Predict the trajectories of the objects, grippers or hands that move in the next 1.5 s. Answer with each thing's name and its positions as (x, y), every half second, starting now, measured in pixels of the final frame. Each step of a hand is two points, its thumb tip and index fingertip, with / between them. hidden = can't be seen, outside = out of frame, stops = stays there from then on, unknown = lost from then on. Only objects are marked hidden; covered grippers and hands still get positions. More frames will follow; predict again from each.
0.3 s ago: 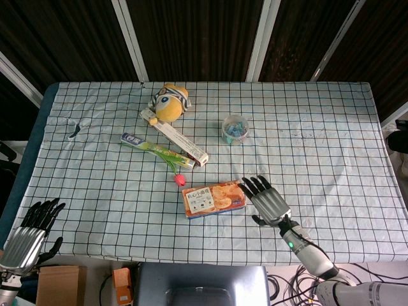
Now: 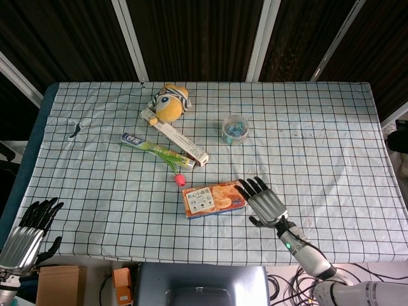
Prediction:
right robot hand: (250, 217)/(235, 186) (247, 222)/(232, 191) (244, 225)/(228, 194) (258, 226)/(243, 194)

